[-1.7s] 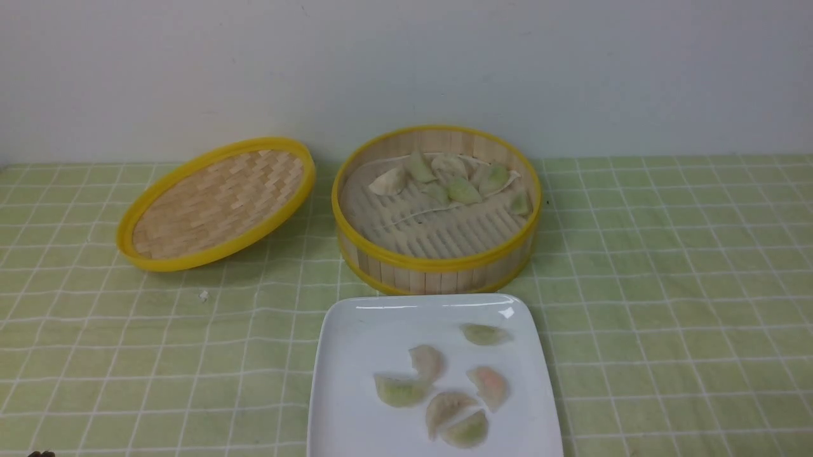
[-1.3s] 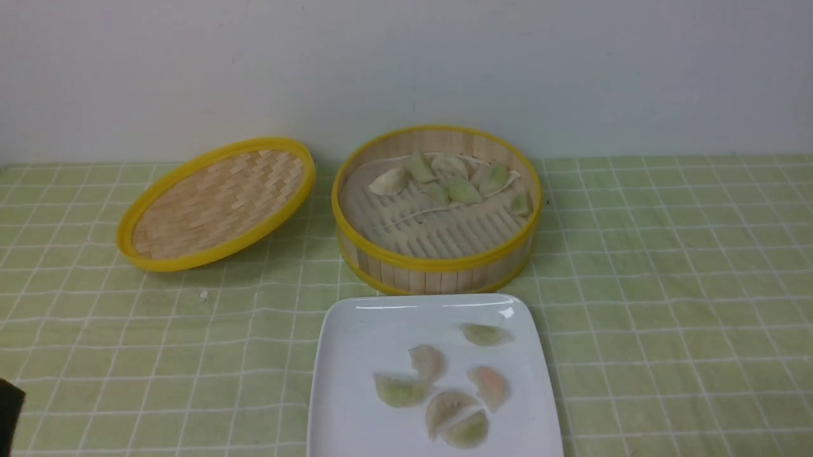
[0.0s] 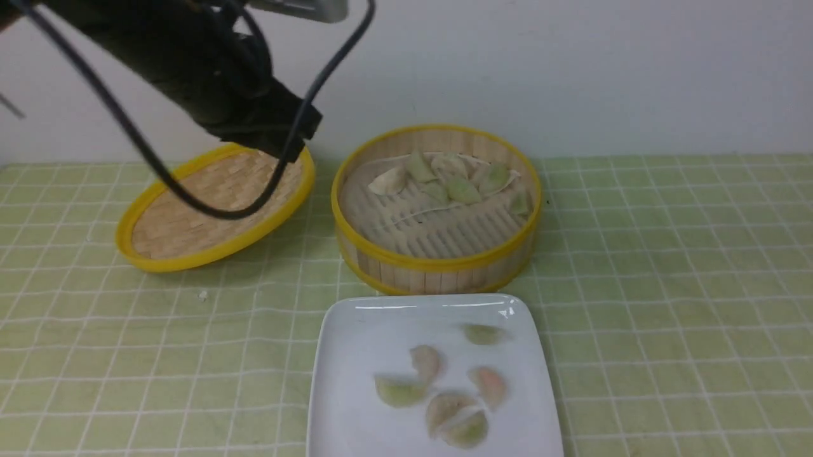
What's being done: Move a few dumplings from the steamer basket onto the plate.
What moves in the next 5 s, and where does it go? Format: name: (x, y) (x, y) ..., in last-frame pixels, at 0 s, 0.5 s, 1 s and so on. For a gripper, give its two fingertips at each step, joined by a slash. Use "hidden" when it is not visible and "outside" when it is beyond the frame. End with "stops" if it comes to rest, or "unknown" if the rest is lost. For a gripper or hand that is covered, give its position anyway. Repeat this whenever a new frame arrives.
pale white dumpling: (389, 182) (389, 182) (387, 138) (386, 95) (383, 92) (374, 250) (382, 343) (390, 363) stops
green dumpling: (462, 190) (462, 190) (462, 190) (462, 190) (462, 190) (462, 190) (462, 190) (462, 190) hidden hidden (467, 131)
robot's left gripper: (295, 153)/(295, 153) (369, 148)/(370, 148) (380, 158)/(405, 176) (392, 184)/(403, 193) (393, 26)/(412, 30) (367, 277)/(385, 288) (361, 311)/(408, 336) (329, 273)/(330, 273) (213, 275)/(213, 275) (150, 282)/(150, 282) (141, 276)/(141, 276)
robot's right gripper: outside outside outside outside outside outside (802, 188)/(802, 188) (598, 131)/(599, 131) (469, 172)/(491, 162) (446, 200)/(465, 188) (455, 131)/(467, 126)

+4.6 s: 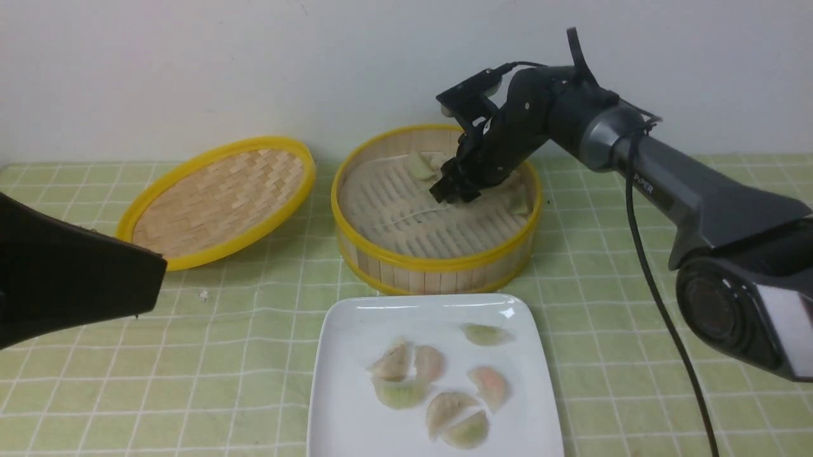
green dumpling: hidden (466, 148) (454, 280) (444, 370) stops
small green dumpling: (436, 194) (436, 194) (436, 194) (436, 194) (436, 194) hidden hidden hidden (471, 353) (466, 348) (466, 348)
pale pink dumpling: (427, 363) (427, 362) (424, 358) (422, 352) stops
robot's left gripper: (149, 282)/(149, 282) (141, 276)/(141, 276) (141, 276)/(141, 276) (138, 268)/(138, 268) (136, 272)/(136, 272) (135, 274)/(135, 274) (136, 274)/(136, 274) (135, 274)/(135, 274) (130, 270)/(130, 270) (129, 270)/(129, 270) (150, 188)/(150, 188)
robot's right gripper: (448, 199)/(464, 188) (448, 98)/(462, 93) (462, 297)/(476, 289) (422, 317)/(466, 295) (415, 163)/(457, 147) (424, 206)/(454, 188) (445, 201)/(455, 196) (481, 290)/(493, 284) (466, 349)/(496, 334) (497, 254)/(503, 251) outside

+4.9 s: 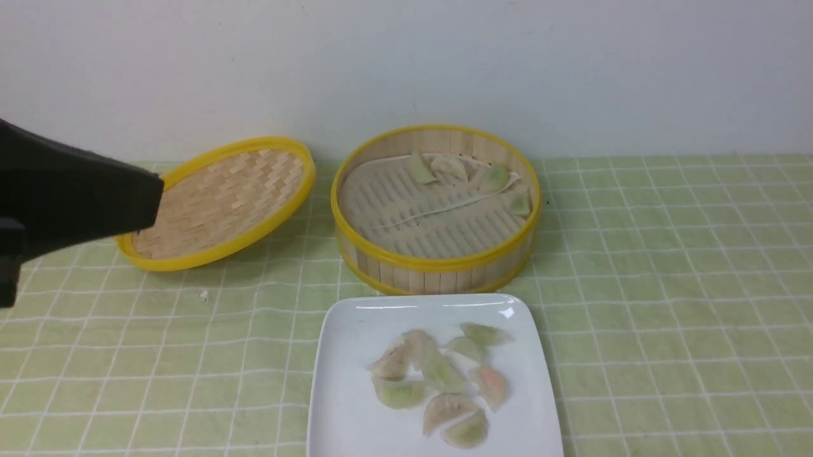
robot's left gripper: (147, 204)/(147, 204) (175, 150)/(175, 150) (86, 193)/(86, 193) outside outside (32, 435)/(32, 435) outside stops

